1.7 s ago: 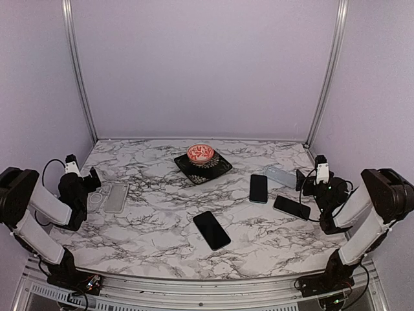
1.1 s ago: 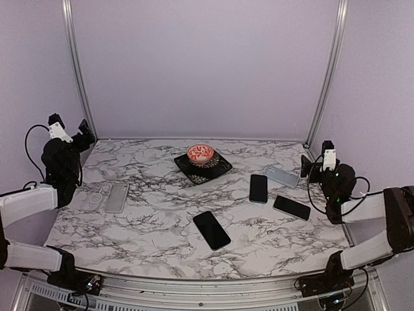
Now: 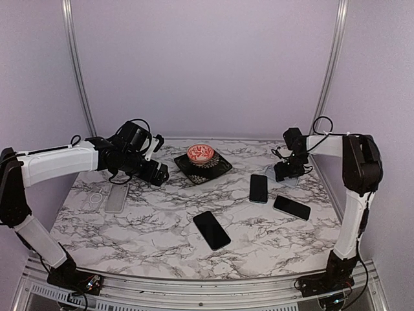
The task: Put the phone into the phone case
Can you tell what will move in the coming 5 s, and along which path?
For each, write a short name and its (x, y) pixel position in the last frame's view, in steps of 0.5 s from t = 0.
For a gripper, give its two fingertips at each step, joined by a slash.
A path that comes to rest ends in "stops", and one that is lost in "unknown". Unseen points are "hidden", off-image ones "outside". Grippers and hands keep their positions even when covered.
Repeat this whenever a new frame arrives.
light blue phone case: (281, 176) (281, 167) (273, 175) (245, 218) (243, 223) stops
large black phone: (212, 230) (212, 230) (212, 230) (212, 230) (212, 230) (212, 230) (212, 230) (212, 231) (209, 226) (221, 207) (234, 211)
robot's right gripper: (276, 180)/(290, 177) (280, 180)/(280, 180) (258, 168)/(258, 168) (236, 220)/(236, 220) (204, 215)/(228, 204) (204, 239)/(226, 225) (204, 241)/(223, 228) (208, 239)/(221, 229) (203, 234)/(218, 224) (208, 211)/(225, 201) (235, 223)/(252, 215)

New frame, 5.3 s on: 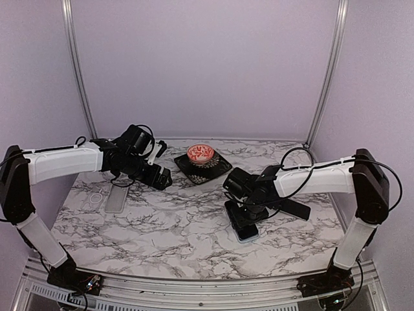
light blue phone case: (243, 223) (244, 225) (243, 225) (243, 227) (243, 227) (240, 226) (232, 220) (227, 213) (224, 207) (221, 205) (219, 197)
large black phone: (241, 220) (244, 223) (243, 224) (243, 225) (243, 225) (240, 224) (232, 218) (227, 211) (224, 206) (221, 204) (219, 197)
robot's left gripper: (150, 176)/(171, 183) (150, 176)/(171, 184) (150, 176)/(171, 184) (150, 178)/(171, 186) (149, 179)/(170, 187) (164, 178)/(184, 180) (208, 201)/(224, 193) (212, 199)/(225, 191) (215, 196)/(221, 191) (218, 192)/(220, 191) (218, 176)/(220, 177)
robot's right gripper: (235, 226)/(251, 219) (237, 228)/(254, 222) (235, 230)/(253, 224) (233, 236)/(257, 227) (236, 238)/(254, 230) (234, 236)/(251, 229) (226, 229)/(243, 223) (222, 222)/(239, 216) (218, 215)/(234, 210) (216, 213)/(233, 208) (221, 199)/(234, 184)

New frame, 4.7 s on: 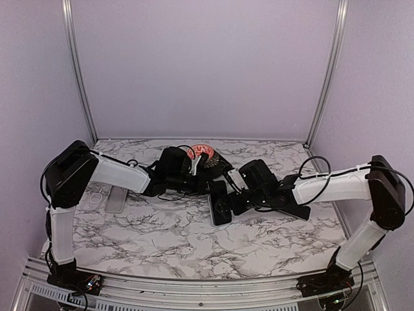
light blue phone case: (220, 203) (219, 192) (218, 194) (223, 176) (226, 165) (226, 159) (224, 162) (223, 163) (222, 169) (220, 172) (215, 174)
large black phone: (220, 203) (219, 193) (218, 195) (223, 177) (226, 166) (226, 159) (224, 162) (223, 164) (222, 170) (220, 173) (215, 175)
robot's left gripper: (217, 189)/(219, 189) (220, 177)/(221, 179) (221, 179)/(221, 182) (210, 157)/(218, 182) (208, 178)/(208, 179) (217, 181)/(217, 184) (215, 168)/(220, 188) (217, 170)/(217, 172) (214, 178)/(214, 181) (214, 176)/(215, 184) (214, 177)/(214, 179)
robot's right gripper: (216, 207)/(237, 197) (220, 204)/(225, 189) (219, 198)/(219, 196) (224, 180)/(223, 178) (227, 167)/(226, 165) (226, 163)/(225, 160) (225, 167)/(225, 165) (226, 168)/(225, 163) (223, 164)/(219, 143) (218, 166)/(217, 163) (225, 174)/(222, 142)

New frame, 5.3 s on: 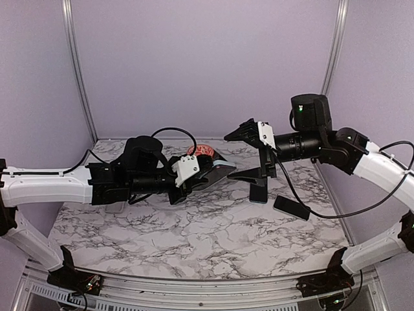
light blue phone case: (213, 176) (214, 177) (215, 176) (221, 162) (221, 161) (223, 161) (223, 155) (218, 151) (222, 202) (228, 209) (231, 214)
large black phone: (213, 177) (214, 178) (215, 177) (221, 163) (221, 161) (223, 162) (223, 155) (218, 151) (222, 202) (228, 209) (231, 213)
robot's left gripper: (206, 179)/(207, 181) (208, 183)/(208, 186) (209, 182)/(209, 184) (217, 166)/(218, 169) (218, 166)/(218, 168) (220, 169)/(221, 171) (221, 160)/(222, 162) (217, 152)/(221, 158) (158, 148)/(185, 152) (146, 172)/(171, 174) (130, 191)/(153, 194)
robot's right gripper: (228, 176)/(225, 140) (218, 176)/(217, 165) (223, 175)/(223, 144) (243, 164)/(243, 138) (240, 149)/(240, 148) (239, 144)/(239, 143) (233, 162)/(231, 145) (228, 147)/(227, 146) (226, 196)/(227, 196) (233, 203)/(234, 204) (239, 200)/(247, 200)

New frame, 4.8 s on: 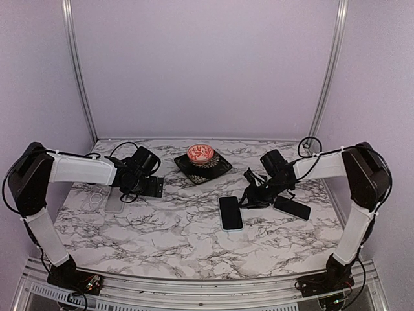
translucent grey phone case: (116, 198) (116, 198) (116, 198) (140, 208) (168, 217) (182, 221) (189, 220) stops
robot's left gripper: (136, 187)/(160, 189) (119, 196)/(140, 198) (124, 201)/(132, 201) (131, 208)/(131, 208) (183, 220)/(184, 221) (168, 203)/(173, 204) (171, 224)/(175, 226) (184, 231)/(188, 233) (146, 196)/(167, 197) (136, 195)/(160, 196) (138, 199)/(160, 199)
robot's right gripper: (239, 206)/(247, 207) (234, 197)/(243, 196) (233, 194)/(241, 191) (233, 190)/(241, 187) (221, 195)/(229, 193) (211, 218)/(212, 218) (200, 212)/(200, 212) (221, 181)/(227, 180) (247, 176)/(269, 172) (248, 190)/(266, 187) (249, 191)/(265, 188)

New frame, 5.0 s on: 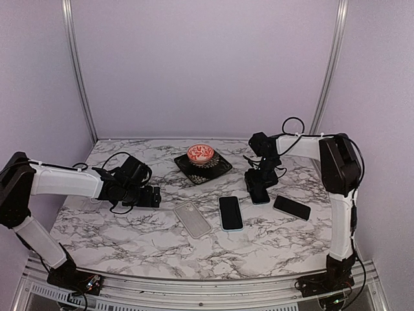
translucent grey phone case: (192, 220) (192, 220) (192, 220) (192, 220) (192, 220) (193, 220) (196, 223) (198, 224) (198, 224) (198, 224) (202, 220)
small dark phone: (258, 190) (255, 185) (201, 200) (191, 217) (191, 215) (193, 217) (196, 221) (198, 222) (198, 222) (198, 222) (202, 219)
robot's left gripper: (137, 199)/(160, 199) (139, 199)/(161, 199) (134, 203)/(156, 202) (132, 202)/(155, 201) (132, 202)/(155, 202) (132, 203)/(155, 202) (132, 204)/(155, 204) (132, 204)/(155, 204) (133, 204)/(155, 204) (139, 200)/(162, 201) (165, 196)/(184, 195)
robot's right gripper: (249, 190)/(264, 188) (246, 186)/(262, 182) (192, 203)/(208, 193) (182, 220)/(197, 210) (183, 216)/(199, 205) (184, 221)/(200, 211) (188, 224)/(205, 213) (189, 228)/(211, 216) (191, 230)/(207, 219) (191, 229)/(206, 218) (195, 226)/(211, 216)

